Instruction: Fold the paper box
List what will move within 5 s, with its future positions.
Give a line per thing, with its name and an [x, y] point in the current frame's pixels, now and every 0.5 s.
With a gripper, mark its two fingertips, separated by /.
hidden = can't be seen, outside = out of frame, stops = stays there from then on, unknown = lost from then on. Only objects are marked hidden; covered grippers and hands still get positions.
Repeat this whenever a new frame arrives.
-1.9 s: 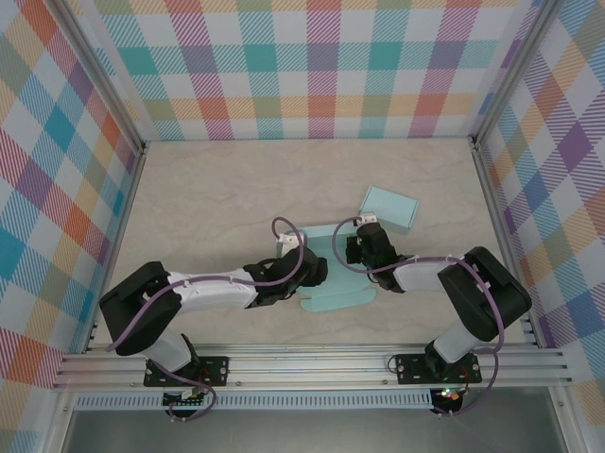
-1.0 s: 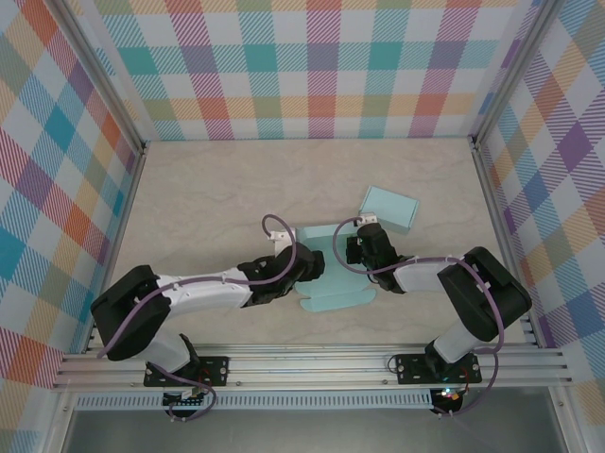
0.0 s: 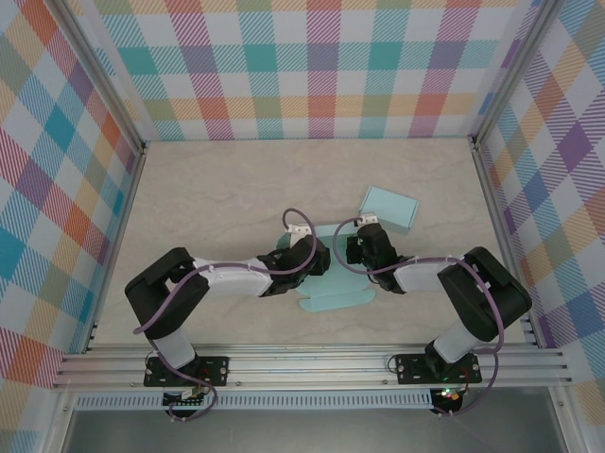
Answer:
light teal paper box: [330, 264] [329, 264] [329, 264] [328, 263] [328, 261] [328, 260] [325, 260] [322, 260] [315, 260] [303, 258] [294, 256]
robot's left gripper: [303, 252]/[322, 252] [296, 249]/[317, 252] [240, 233]/[265, 232] [243, 237]/[264, 237] [268, 241]/[284, 242] [280, 247]/[293, 250] [281, 247]/[296, 252] [287, 240]/[302, 246] [285, 237]/[292, 239] [276, 229]/[281, 230] [266, 228]/[267, 228]
robot's right gripper: [351, 240]/[353, 239] [351, 239]/[353, 239] [350, 239]/[352, 239] [348, 238]/[350, 238] [345, 235]/[347, 235] [344, 236]/[346, 235] [343, 236]/[345, 236] [342, 237]/[344, 237] [337, 240]/[339, 239] [328, 240]/[330, 240] [318, 241]/[320, 241]

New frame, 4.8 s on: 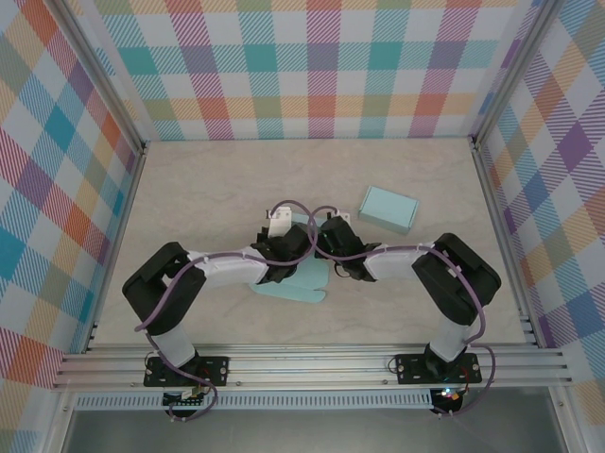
light teal paper box: [295, 256] [293, 257] [291, 259] [289, 261] [297, 270] [310, 272] [322, 266] stops
robot's left gripper: [268, 228]/[273, 228] [264, 229]/[271, 229] [260, 239]/[262, 239] [258, 230]/[278, 228] [243, 235]/[269, 231] [227, 237]/[260, 230] [216, 239]/[250, 230] [208, 240]/[242, 228] [218, 241]/[252, 234] [245, 241]/[276, 240] [256, 256]/[279, 256]
robot's right gripper: [320, 240]/[322, 240] [317, 241]/[320, 241] [314, 244]/[316, 244] [315, 245]/[317, 245] [324, 257]/[326, 257] [343, 266]/[346, 266] [348, 260]/[350, 259] [342, 260]/[355, 251] [327, 216]/[346, 208] [373, 238]/[386, 238] [354, 279]/[358, 280]

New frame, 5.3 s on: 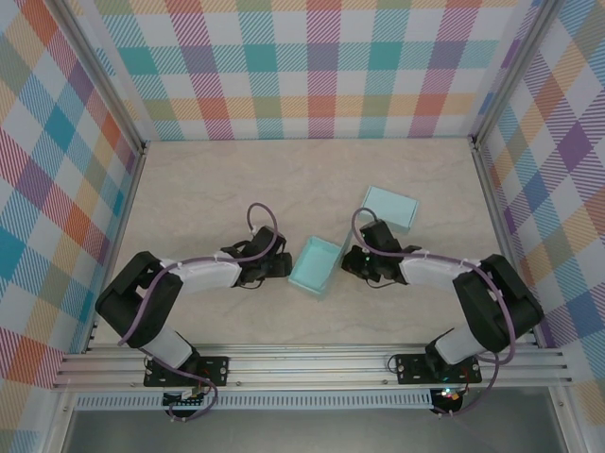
light teal paper box: [319, 265] [336, 245] [334, 243] [334, 243] [334, 243] [335, 243] [334, 240] [330, 231] [325, 215] [320, 206] [318, 207]
robot's left gripper: [264, 264]/[285, 263] [295, 274]/[315, 275] [274, 220]/[301, 227] [303, 205]/[316, 221] [309, 211]/[318, 226] [312, 211]/[317, 220] [313, 216]/[314, 216] [308, 213]/[308, 213] [296, 195]/[297, 195] [295, 196]/[297, 196] [292, 199]/[293, 199]
robot's right gripper: [345, 265]/[348, 266] [339, 222]/[342, 224] [382, 203]/[396, 208] [382, 233]/[400, 237] [367, 247]/[382, 248] [364, 244]/[376, 243] [368, 241]/[372, 240] [361, 228]/[362, 228] [346, 193]/[347, 193] [343, 198]/[343, 198] [338, 203]/[339, 203]

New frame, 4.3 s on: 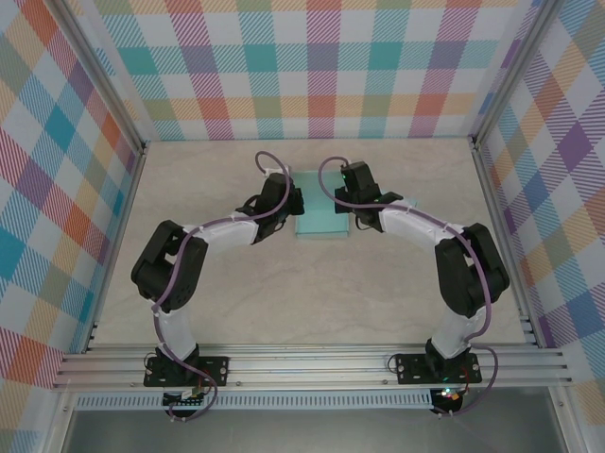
light teal paper box: [321, 206] [319, 206] [317, 207] [316, 207] [321, 203] [326, 200] [328, 205] [327, 216] [321, 215] [317, 217] [314, 221]
robot's left gripper: [296, 194]/[297, 194] [293, 198]/[294, 198] [292, 200]/[292, 200] [293, 199]/[293, 198] [297, 194]/[298, 194] [305, 194]/[305, 194] [306, 199]/[307, 199] [300, 219]/[312, 218] [292, 236]/[309, 234] [279, 225]/[298, 222] [262, 168]/[275, 164]
robot's right gripper: [344, 194]/[345, 194] [340, 202]/[341, 202] [337, 203]/[338, 203] [338, 201]/[339, 201] [342, 196]/[342, 196] [348, 189]/[348, 189] [350, 198]/[351, 198] [347, 205]/[348, 205] [346, 207]/[346, 207] [341, 208]/[342, 208] [337, 209]/[338, 209]

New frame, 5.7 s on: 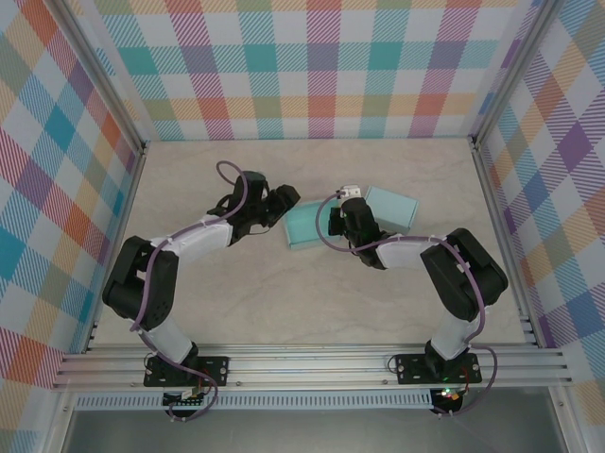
light teal paper box: [313, 223] [315, 225] [316, 223] [316, 224] [315, 228] [315, 228] [316, 230] [314, 233] [309, 238] [307, 239] [309, 235]
robot's left gripper: [283, 209]/[296, 197] [285, 215]/[297, 202] [287, 215]/[297, 204] [288, 216]/[297, 207] [288, 228]/[298, 219] [288, 228]/[298, 220] [287, 229]/[297, 221] [277, 237]/[290, 229] [271, 241]/[285, 235] [281, 237]/[285, 235] [282, 233]/[282, 232]
robot's right gripper: [335, 210]/[335, 210] [335, 209]/[335, 209] [336, 209]/[336, 209] [336, 212]/[337, 212] [335, 225]/[347, 223] [343, 215]/[359, 214] [332, 212]/[347, 213] [329, 228]/[343, 230] [324, 230]/[337, 233] [330, 242]/[344, 249] [328, 237]/[338, 245]

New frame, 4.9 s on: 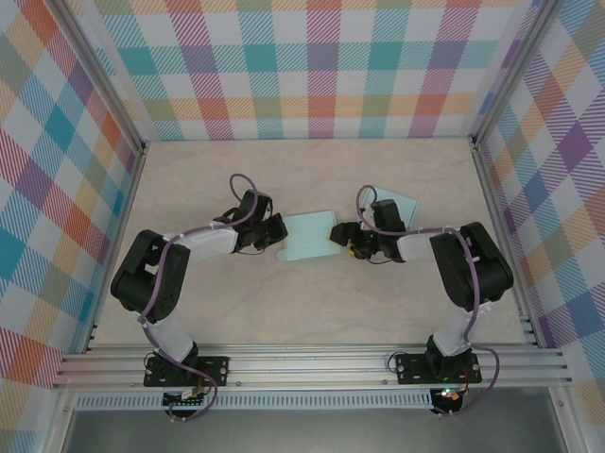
light teal paper box: [310, 235] [307, 233] [308, 235] [307, 232] [306, 230] [305, 226] [305, 223] [309, 225] [315, 231] [321, 237] [322, 242]
robot's left gripper: [283, 233]/[283, 233] [281, 232]/[281, 232] [280, 231]/[280, 231] [280, 229]/[280, 229] [278, 226]/[278, 226] [277, 224]/[277, 224] [276, 223]/[276, 223] [267, 228]/[278, 222] [262, 218]/[282, 230] [291, 249]/[305, 284] [287, 242]/[299, 271]
robot's right gripper: [328, 238]/[339, 246] [328, 234]/[336, 243] [328, 229]/[341, 238] [326, 228]/[338, 237] [323, 226]/[332, 235] [326, 228]/[338, 237] [318, 218]/[327, 226] [320, 220]/[324, 226] [335, 221]/[338, 229] [339, 232]/[342, 242] [340, 237]/[343, 248]

